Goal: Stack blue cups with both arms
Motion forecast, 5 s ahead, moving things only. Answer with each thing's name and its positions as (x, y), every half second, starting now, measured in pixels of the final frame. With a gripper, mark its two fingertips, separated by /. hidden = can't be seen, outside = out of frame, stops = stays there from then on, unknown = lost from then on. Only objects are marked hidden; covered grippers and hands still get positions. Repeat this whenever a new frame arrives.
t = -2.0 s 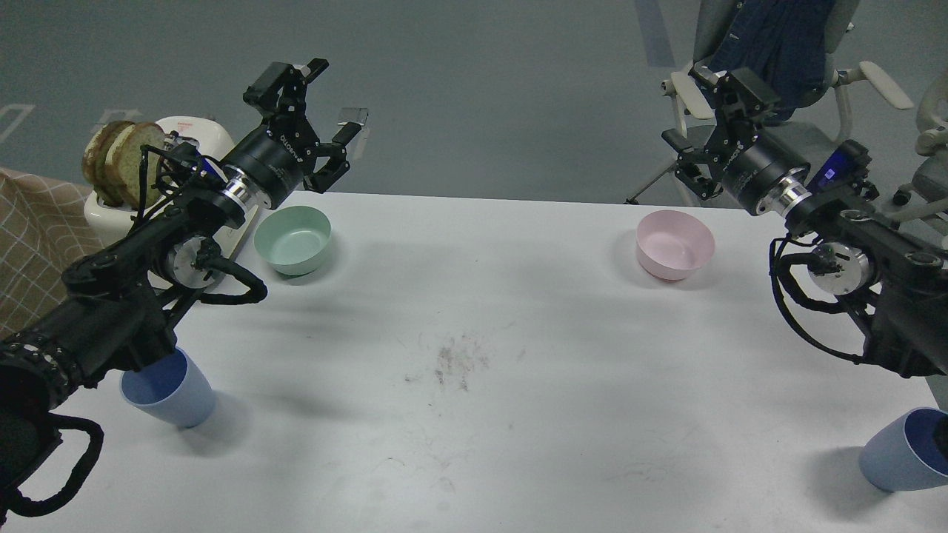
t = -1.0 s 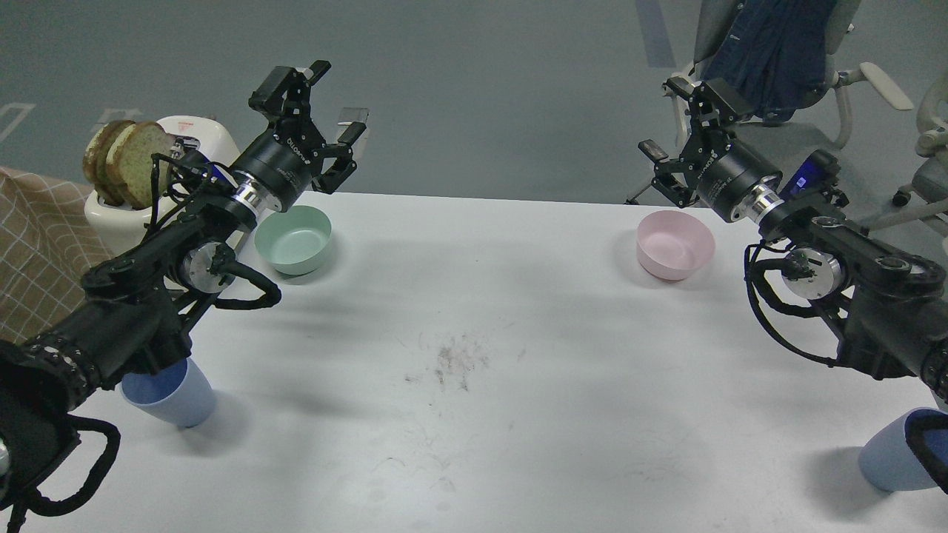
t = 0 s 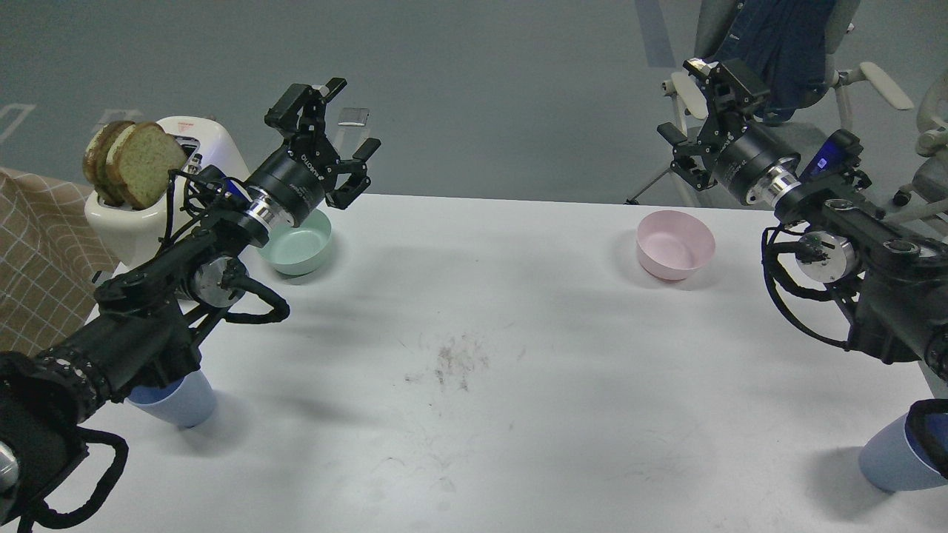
blue cup: (169, 386) (169, 386) (169, 386) (169, 386) (169, 386) (169, 386) (169, 386) (169, 386) (173, 383) (295, 289) (491, 317)
robot's left gripper: (338, 83)/(373, 138) (307, 61)/(345, 118) (328, 52)/(365, 110) outside/(338, 32) (246, 132)/(209, 124) (173, 308)/(126, 291) (164, 355)/(121, 339) (142, 365)/(142, 365) (144, 367)/(144, 367) (273, 253)/(273, 253) (503, 288)/(503, 288)
robot's right gripper: (689, 68)/(663, 127) (690, 59)/(664, 119) (712, 64)/(685, 124) (721, 64)/(694, 124) (712, 80)/(685, 138) (709, 96)/(684, 152) (705, 104)/(679, 161) (699, 105)/(673, 162) (698, 112)/(673, 168) (718, 18)/(687, 83) outside/(705, 10)

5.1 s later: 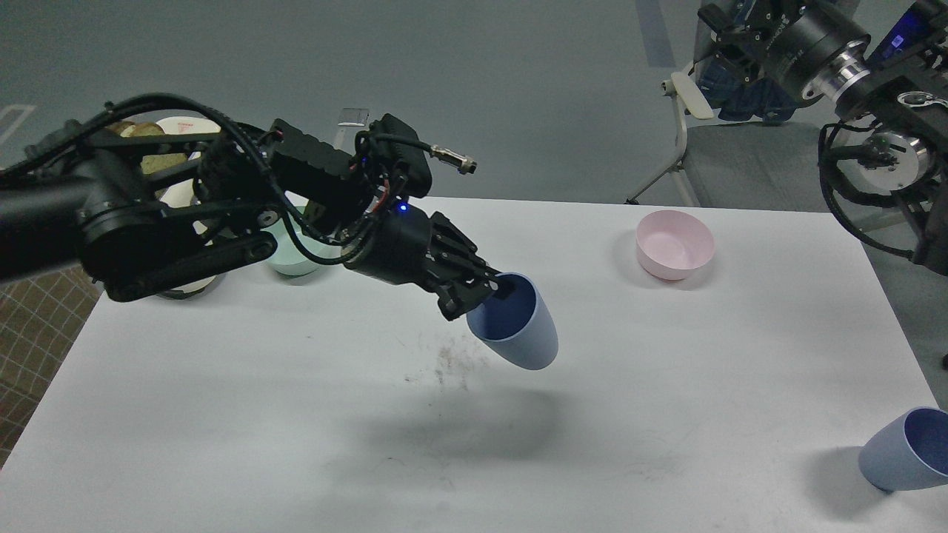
blue cup: (512, 321) (521, 331) (530, 341) (534, 347) stops
blue cup: (907, 450) (907, 450) (907, 450) (907, 450) (907, 450) (907, 450) (907, 450) (907, 450) (903, 448) (899, 443) (905, 390)
robot's left gripper: (519, 292)/(519, 292) (548, 308)/(548, 308) (534, 317)/(534, 317) (537, 331)/(531, 311) (561, 330)/(540, 276) outside/(529, 40) outside outside/(438, 9) outside/(439, 17) stops
robot's right gripper: outside/(705, 10) outside/(703, 12) outside/(698, 15) outside/(697, 21) outside/(704, 22) outside/(853, 19) outside outside outside (929, 476)/(929, 476) (934, 425)/(934, 425)

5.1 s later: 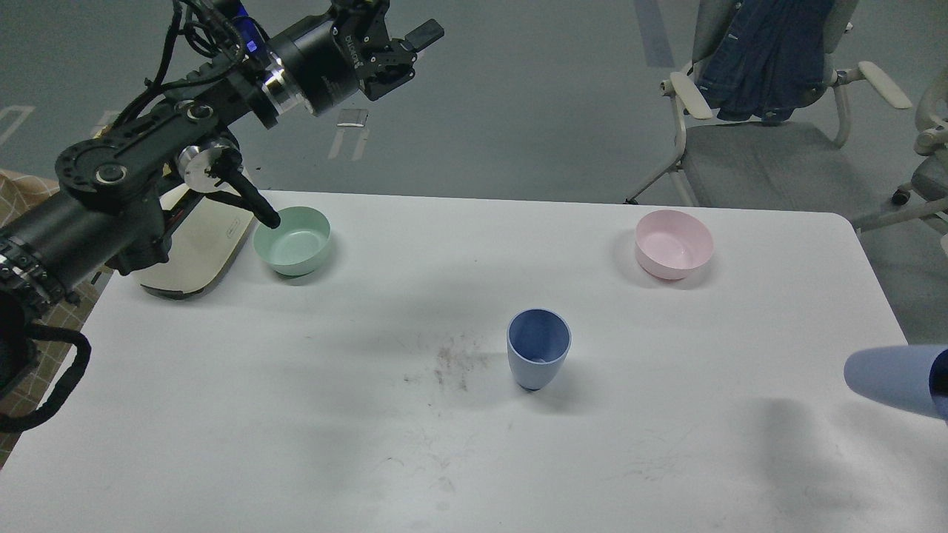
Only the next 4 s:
blue cup: (907, 381) (766, 189) (612, 238) (581, 300) (568, 314) (564, 317) (555, 324) (545, 330) (547, 329)
robot's left gripper: outside/(437, 22) outside/(436, 23) outside/(436, 23) outside/(434, 23) outside/(433, 29) outside/(432, 30) outside/(430, 28) outside/(427, 26) outside/(397, 28)
robot's right gripper: (940, 390)/(940, 390) (802, 193)/(802, 193) (625, 223)/(625, 223) (592, 282)/(592, 282) (581, 296)/(581, 296) (576, 299)/(576, 299) (569, 313)/(579, 294) (553, 300)/(585, 254) outside/(634, 19)

